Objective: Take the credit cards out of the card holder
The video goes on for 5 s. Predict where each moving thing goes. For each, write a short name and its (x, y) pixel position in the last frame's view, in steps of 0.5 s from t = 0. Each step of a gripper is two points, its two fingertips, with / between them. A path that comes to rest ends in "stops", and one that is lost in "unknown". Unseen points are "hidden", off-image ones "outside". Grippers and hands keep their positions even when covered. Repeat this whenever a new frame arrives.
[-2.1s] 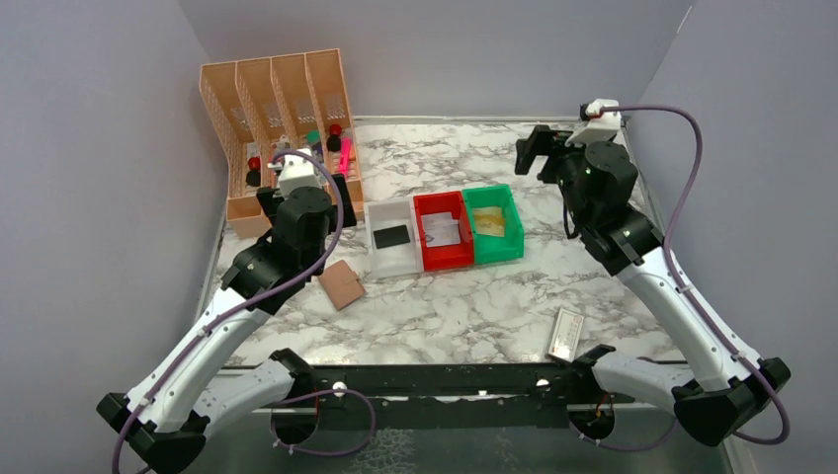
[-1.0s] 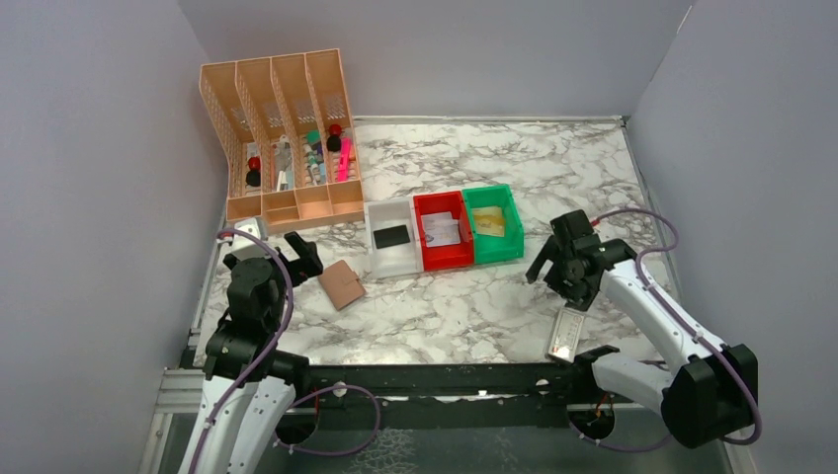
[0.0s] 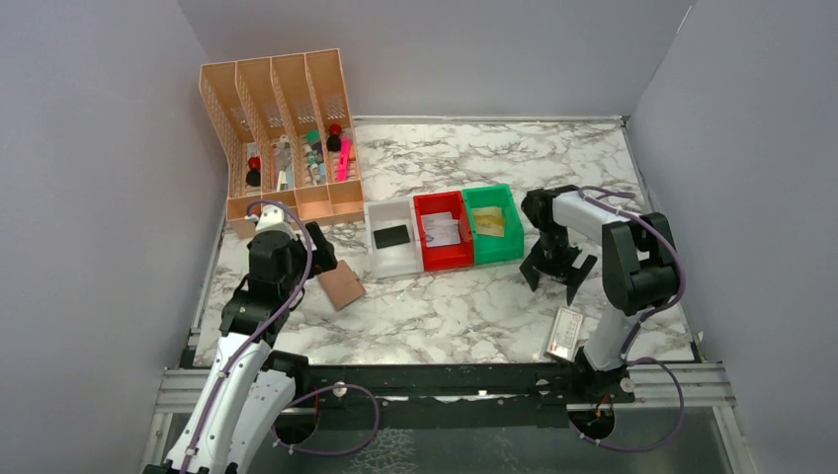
brown card holder: (342, 284) (342, 284) (342, 285) (353, 291) (372, 301) (387, 319) (393, 327) (397, 328) stops
small white box: (564, 334) (564, 334) (564, 334) (565, 334) (565, 335) (591, 336) stops
robot's left gripper: (293, 255)/(329, 244) (293, 255)/(328, 243) (314, 263)/(344, 247) (332, 276)/(354, 265) (357, 288)/(364, 284) (370, 308)/(375, 305) (380, 314)/(383, 313) (385, 309)/(388, 308) (384, 307)/(395, 305) (385, 309)/(397, 307) (382, 314)/(397, 312)
robot's right gripper: (537, 288)/(570, 303) (530, 227)/(560, 248) (432, 254)/(458, 250) (435, 251)/(466, 253) (508, 313)/(544, 329) (553, 296)/(581, 322) (530, 238)/(560, 258) (495, 222)/(523, 232) (507, 200)/(539, 208) (491, 226)/(518, 234) (494, 241)/(519, 247)

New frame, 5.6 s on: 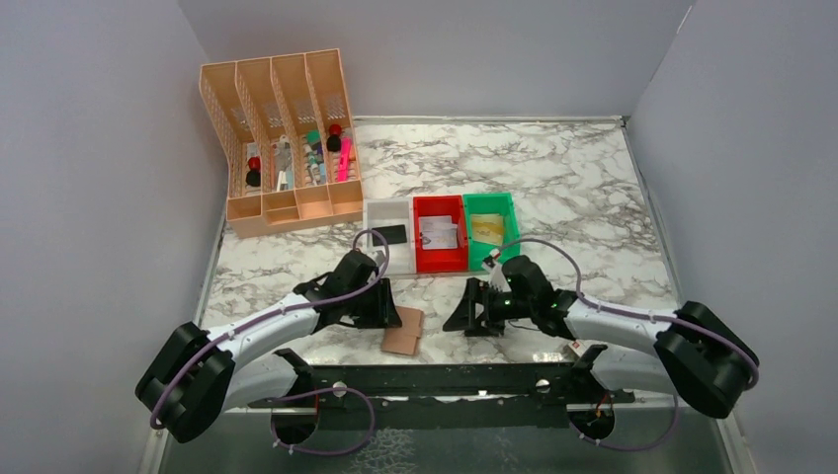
brown card holder: (403, 331) (415, 327) (430, 317) (457, 287) (448, 304) (442, 313) (439, 318) stops
robot's left gripper: (390, 324)/(401, 323) (406, 333)/(411, 333) (405, 316)/(421, 313) (382, 299)/(404, 294) (365, 297)/(387, 289) (375, 303)/(396, 297) (417, 300)/(431, 301) (431, 318)/(442, 323) (422, 316)/(433, 322) (429, 319)/(430, 320) (416, 316)/(417, 316)
robot's right gripper: (444, 326)/(463, 332) (421, 337)/(431, 343) (435, 316)/(436, 316) (466, 287)/(467, 287) (432, 313)/(452, 304) (427, 304)/(451, 297) (445, 313)/(461, 312) (446, 315)/(458, 315) stops

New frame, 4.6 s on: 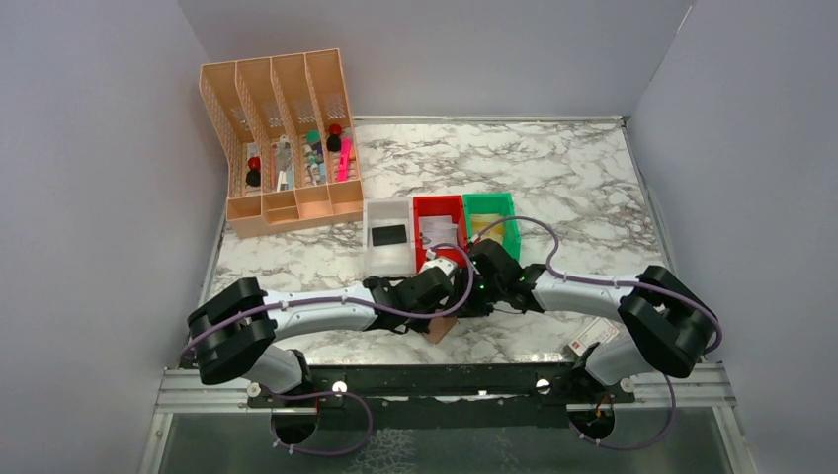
robot's left gripper: (425, 318)/(426, 319) (416, 316)/(417, 317) (430, 316)/(431, 316) (434, 313)/(435, 313) (421, 319)/(435, 323) (408, 321)/(422, 323) (402, 327)/(413, 326) (407, 336)/(419, 334) (413, 336)/(413, 336) (416, 323)/(416, 323) (413, 321)/(413, 321)
robot's right gripper: (445, 313)/(456, 314) (442, 312)/(453, 313) (434, 312)/(450, 309) (443, 317)/(455, 314) (442, 316)/(455, 313) (442, 315)/(455, 312) (442, 313)/(455, 311) (441, 312)/(455, 310) (440, 312)/(455, 310) (423, 313)/(443, 302) (419, 324)/(441, 309)

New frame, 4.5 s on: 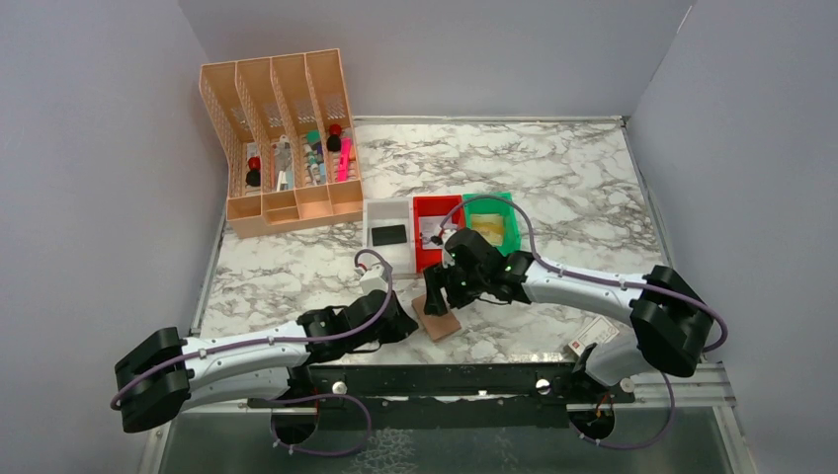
brown card holder: (436, 317) (433, 314) (435, 309) (433, 302) (432, 297) (434, 293) (436, 297) (449, 311) (455, 318) stops
robot's right gripper: (426, 311)/(446, 301) (419, 324)/(441, 309) (421, 320)/(440, 307) (429, 307)/(443, 302) (433, 300)/(448, 298) (436, 291)/(454, 291) (448, 295)/(454, 295) (474, 319)/(482, 320) (470, 303)/(487, 304) (456, 313)/(471, 313) (452, 308)/(467, 307)

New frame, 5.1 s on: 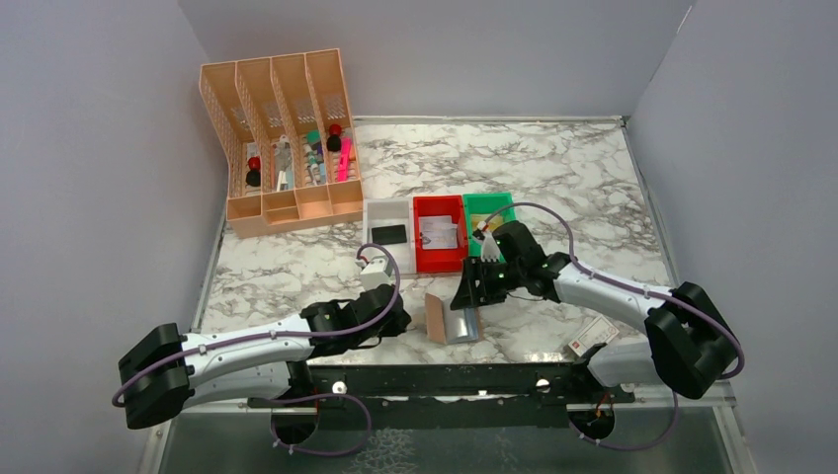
robot's right gripper: (451, 306)/(466, 305) (450, 305)/(465, 303) (448, 301)/(463, 300) (451, 315)/(468, 315) (449, 316)/(464, 316) (450, 314)/(467, 315) (455, 312)/(471, 313) (448, 314)/(463, 315) (441, 308)/(455, 308) (434, 312)/(449, 308) (423, 311)/(437, 308)

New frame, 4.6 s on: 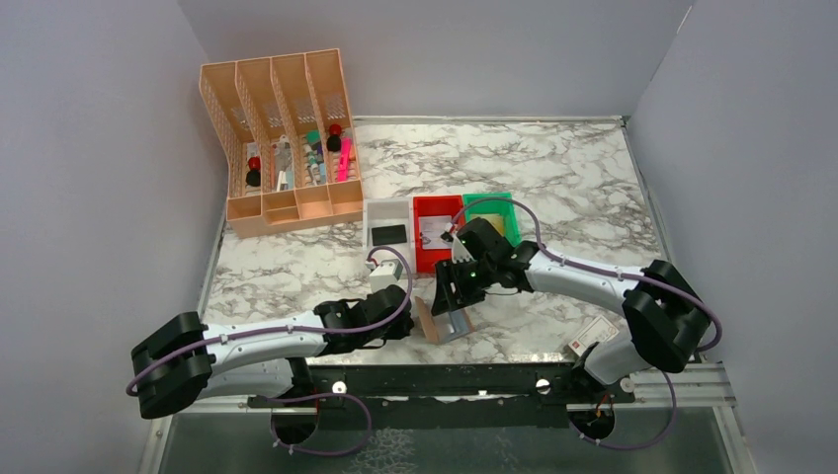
robot's left gripper: (411, 322)/(411, 322) (408, 322)/(408, 322) (395, 327)/(395, 327) (377, 324)/(392, 318) (375, 318)/(390, 313) (394, 317)/(404, 315) (401, 317)/(414, 315) (417, 317)/(424, 317) (421, 326)/(423, 326) stops
robot's right gripper: (433, 312)/(448, 309) (421, 312)/(434, 309) (409, 329)/(421, 326) (407, 325)/(419, 322) (411, 334)/(421, 331) (418, 314)/(429, 310) (422, 325)/(431, 322) (422, 323)/(431, 321) (432, 315)/(442, 313) (439, 311)/(451, 309) (440, 318)/(448, 318)

